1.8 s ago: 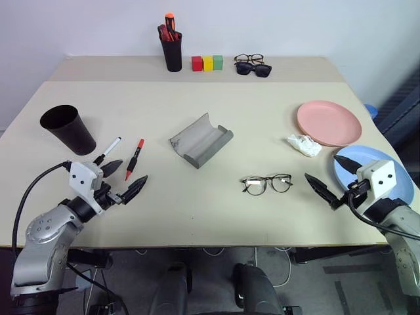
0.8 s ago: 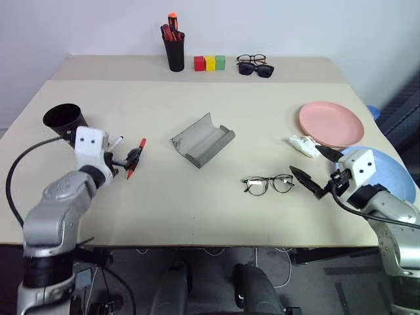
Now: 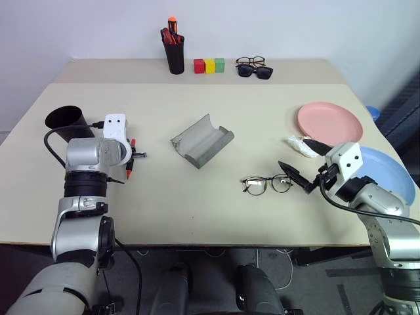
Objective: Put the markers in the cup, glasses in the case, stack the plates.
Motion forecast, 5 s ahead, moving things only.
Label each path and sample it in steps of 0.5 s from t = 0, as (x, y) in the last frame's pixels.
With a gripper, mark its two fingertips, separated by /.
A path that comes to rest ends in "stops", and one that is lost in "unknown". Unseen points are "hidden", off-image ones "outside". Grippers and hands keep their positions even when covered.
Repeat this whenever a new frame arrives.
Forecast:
red and black marker: (131, 159) (114, 71) (14, 70) hidden hidden (72, 117) (70, 120) (68, 123) (68, 123) hidden hidden
white marker with black cap: hidden (108, 150) (108, 150) (108, 150) (108, 150) (108, 150) (108, 150) (108, 150) (147, 140) (56, 50) (24, 70)
left gripper: (127, 156)/(133, 156) (109, 60)/(115, 60) (8, 61)/(15, 60) (22, 70)/(35, 69) (36, 79)/(54, 79) (48, 95)/(78, 94) (73, 120)/(99, 123) (98, 144)/(120, 151) (147, 132)/(153, 136) (51, 46)/(58, 44) (18, 66)/(25, 64)
right gripper: (278, 161)/(303, 139) (260, 154)/(282, 132) (241, 148)/(262, 125) (242, 149)/(262, 125) (242, 149)/(263, 126) (243, 149)/(264, 127) (245, 151)/(266, 130) (246, 154)/(268, 133) (245, 152)/(267, 130) (228, 169)/(240, 137) (217, 166)/(228, 133)

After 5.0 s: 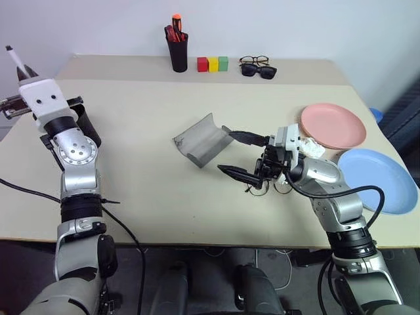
white marker with black cap: (24, 70) (41, 83) hidden hidden hidden hidden hidden hidden hidden hidden hidden
grey glasses case: (202, 141) (202, 141) (202, 141) (202, 141) (202, 141) (205, 155) (215, 155) (225, 155) (218, 165) (217, 170) (215, 171)
thin-framed round glasses: (268, 184) (268, 184) (268, 184) (268, 184) (268, 184) (269, 183) (276, 181) (283, 180) (287, 180) stops
left gripper: (18, 66)/(25, 64) (34, 79)/(41, 77) (66, 83)/(93, 81) (124, 107)/(149, 110) (188, 137)/(206, 145) (210, 170)/(214, 174) (220, 170)/(224, 174) (230, 170)/(234, 174) (217, 181)/(220, 186) (213, 186)/(216, 192) (211, 187)/(215, 193)
right gripper: (217, 166)/(228, 133) (218, 168)/(229, 136) (223, 171)/(234, 141) (238, 171)/(254, 143) (256, 171)/(278, 145) (262, 174)/(285, 150) (267, 174)/(292, 151) (273, 175)/(299, 152) (296, 204)/(323, 180) (322, 233)/(348, 207) (325, 232)/(352, 205)

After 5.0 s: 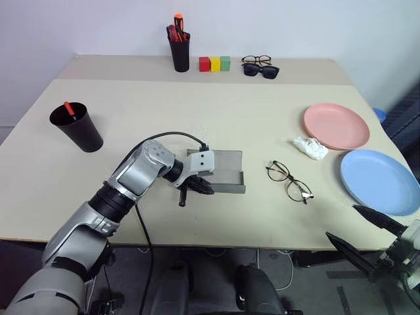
grey glasses case: (215, 171) (225, 174) stops
thin-framed round glasses: (288, 181) (288, 181) (288, 181) (288, 181) (288, 181) (286, 182) (283, 183) (282, 180) (267, 155) (237, 154) (220, 174)
left gripper: (211, 187)/(215, 193) (222, 188)/(224, 194) (224, 179)/(226, 194) (198, 175)/(199, 192) (194, 180)/(197, 197) (193, 182)/(196, 199) (192, 182)/(196, 199) (192, 182)/(196, 199) (190, 181)/(195, 199) (169, 188)/(171, 206) (156, 180)/(157, 198)
right gripper: (325, 232)/(352, 205) (316, 228)/(343, 202) (301, 223)/(324, 196) (281, 190)/(299, 171) (277, 190)/(290, 172) (275, 189)/(285, 172) (275, 186)/(282, 173) (275, 180)/(278, 173) (261, 155)/(263, 150) (231, 154)/(232, 148) (216, 179)/(219, 163)

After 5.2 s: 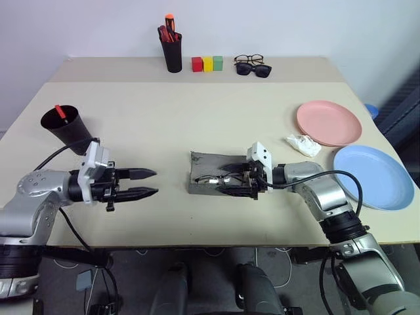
grey glasses case: (224, 174) (224, 174) (224, 174) (226, 184) (230, 194) (226, 194) stops
blue plate: (376, 179) (376, 179) (376, 179) (376, 179) (376, 179) (376, 179) (380, 177) (381, 123) (327, 115) (329, 119) (329, 119)
left gripper: (157, 173)/(159, 190) (183, 135)/(183, 137) (210, 137)/(210, 140) (201, 166)/(201, 169) (213, 170)/(213, 173) (253, 146)/(255, 175) (251, 136)/(255, 164) (245, 145)/(252, 173) (224, 148)/(236, 173) (221, 146)/(234, 169) (221, 145)/(234, 169)
right gripper: (215, 189)/(219, 167) (270, 208)/(282, 184) (280, 213)/(298, 192) (273, 201)/(291, 179) (306, 176)/(330, 164) (322, 175)/(348, 170) (339, 179)/(345, 175) (341, 126)/(348, 123) (295, 116)/(303, 110) (285, 146)/(313, 133) (298, 147)/(309, 141)

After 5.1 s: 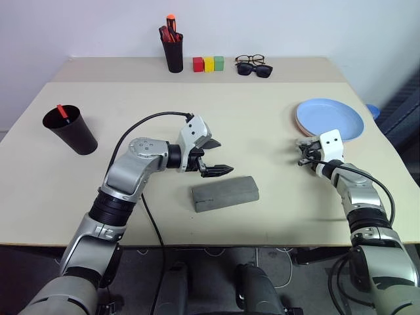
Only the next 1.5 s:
crumpled white tissue: (308, 145) (319, 103) (322, 116) (320, 127)
left gripper: (221, 145)/(234, 169) (223, 144)/(236, 167) (209, 142)/(226, 164) (181, 145)/(203, 164)
right gripper: (301, 147)/(308, 142) (308, 105)/(314, 102) (313, 107)/(333, 100) (322, 148)/(349, 137)

